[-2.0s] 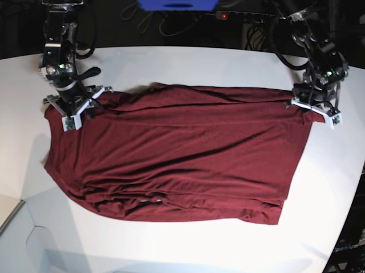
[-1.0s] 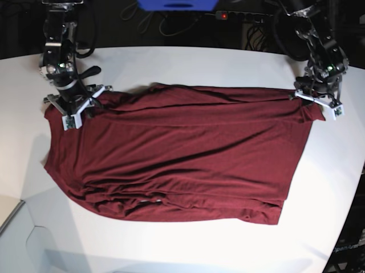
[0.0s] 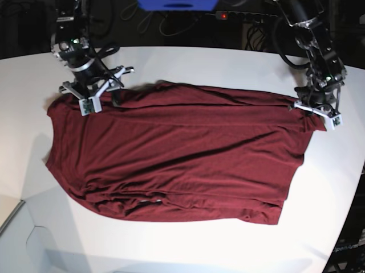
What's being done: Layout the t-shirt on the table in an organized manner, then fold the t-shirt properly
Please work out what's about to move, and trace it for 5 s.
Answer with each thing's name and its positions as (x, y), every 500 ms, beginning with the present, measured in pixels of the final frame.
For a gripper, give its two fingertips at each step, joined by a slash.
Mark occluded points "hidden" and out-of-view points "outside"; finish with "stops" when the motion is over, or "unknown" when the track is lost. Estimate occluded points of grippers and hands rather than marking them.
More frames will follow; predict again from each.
dark red t-shirt: (179, 152) (179, 152) (179, 152) (179, 153) (177, 156) (174, 159) (173, 166) (172, 167) (172, 170) stops
robot's left gripper: (310, 109)/(304, 112) (307, 111)/(306, 111) (308, 107)/(307, 108) (316, 114)/(315, 114) (320, 121)/(318, 122) (321, 140)/(320, 140) (312, 150)/(311, 151) (298, 170)/(297, 171) (296, 169)/(294, 170) (296, 167)/(285, 172) (308, 149)/(288, 157)
robot's right gripper: (118, 107)/(101, 110) (126, 96)/(111, 99) (118, 100)/(117, 100) (113, 110)/(111, 110) (107, 100)/(105, 100) (104, 101)/(102, 102) (108, 127)/(107, 127) (104, 141)/(103, 142) stops

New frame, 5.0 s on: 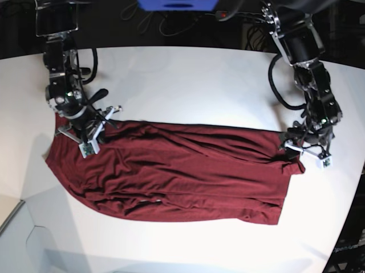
robot's left gripper: (308, 149)/(288, 157) (296, 147)/(289, 150) (301, 149)/(300, 150) (305, 150)/(304, 150) (304, 149)/(303, 149) (305, 149)/(304, 149) (305, 149)/(304, 149) (306, 148)/(305, 149) stops
robot's right gripper: (104, 142)/(102, 143) (106, 138)/(104, 139) (96, 147)/(81, 150) (140, 121)/(125, 128) (156, 129)/(142, 137) (147, 141)/(146, 141) (143, 163)/(142, 163) (132, 166)/(117, 172) (102, 117)/(85, 121) (85, 116)/(68, 120) (86, 96)/(69, 101)

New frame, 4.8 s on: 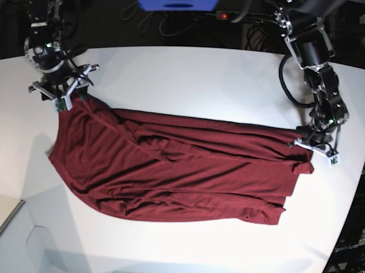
dark red t-shirt: (171, 165) (171, 165) (172, 165) (172, 164) (177, 153) (182, 142) (186, 132) (186, 130) stops
robot's left gripper: (309, 149)/(308, 150) (309, 149)/(308, 150) (312, 150)/(311, 150) (313, 144)/(312, 145) (322, 131)/(321, 131) (321, 109)/(320, 109) (330, 101)/(329, 101) (327, 87)/(326, 87) (328, 86)/(323, 87) (344, 86)/(334, 89) (351, 110)/(341, 114)
robot's right gripper: (85, 100)/(68, 105) (87, 95)/(71, 99) (66, 119)/(64, 119) (64, 118)/(63, 119) (63, 103)/(62, 104) (72, 82)/(71, 82) (65, 72)/(63, 73) (66, 69)/(65, 70) (69, 68)/(60, 72) (60, 79)/(50, 82) (58, 77)/(48, 79)

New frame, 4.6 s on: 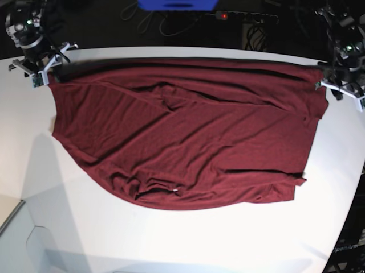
robot's left gripper: (347, 95)/(337, 98) (351, 111)/(340, 115) (352, 105)/(342, 109) outside/(356, 142) (323, 200)/(303, 214) (302, 203)/(280, 211) (306, 205)/(283, 212) (312, 191)/(289, 197) (314, 190)/(291, 195) (310, 172)/(287, 177) (303, 179)/(281, 185)
robot's right gripper: (60, 82)/(49, 85) (58, 71)/(48, 74) (50, 66)/(32, 69) (42, 101)/(23, 102) (48, 111)/(28, 112) (47, 117)/(26, 118) (76, 147)/(55, 151) (95, 170)/(75, 173) (94, 170)/(76, 171) (83, 170)/(82, 170) (83, 170)/(82, 170)

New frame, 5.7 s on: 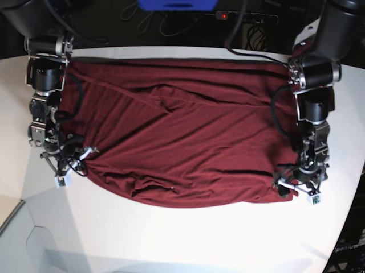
dark red t-shirt: (188, 128) (188, 128) (188, 128) (188, 128) (185, 131) (183, 130) (182, 126) (182, 120) (182, 117) stops
robot's left gripper: (304, 189)/(282, 197) (294, 196)/(280, 200) (293, 191)/(279, 195) (286, 186)/(286, 186) (291, 199)/(290, 199) (299, 189)/(298, 189) (300, 167)/(300, 167) (309, 155)/(308, 156) (310, 139)/(310, 140) (306, 134)/(306, 135) (305, 123)/(297, 127)
robot's right gripper: (83, 170)/(82, 170) (83, 169)/(82, 169) (84, 168)/(83, 168) (84, 168)/(83, 168) (78, 172)/(77, 172) (67, 176)/(66, 176) (67, 163)/(66, 163) (68, 145)/(67, 145) (70, 135)/(68, 135) (71, 127)/(70, 127) (75, 121)/(72, 122)

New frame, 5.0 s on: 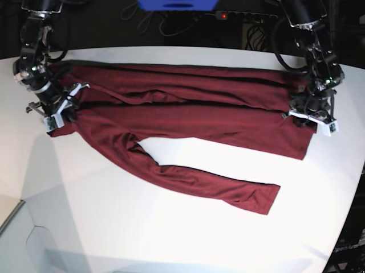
robot's left gripper: (305, 123)/(297, 127) (314, 129)/(299, 135) (311, 139)/(298, 146) (331, 128)/(319, 137) (319, 124)/(308, 134) (320, 128)/(309, 137) (315, 131)/(308, 137) (309, 142)/(308, 143) (317, 138)/(316, 139) (326, 115)/(326, 116) (320, 105)/(316, 109)
robot's right gripper: (75, 121)/(72, 122) (70, 136)/(57, 140) (89, 163)/(75, 168) (114, 162)/(101, 170) (117, 161)/(104, 169) (117, 161)/(104, 169) (117, 161)/(104, 169) (117, 161)/(104, 169) (117, 161)/(104, 169) (118, 161)/(104, 169) (132, 165)/(118, 173)

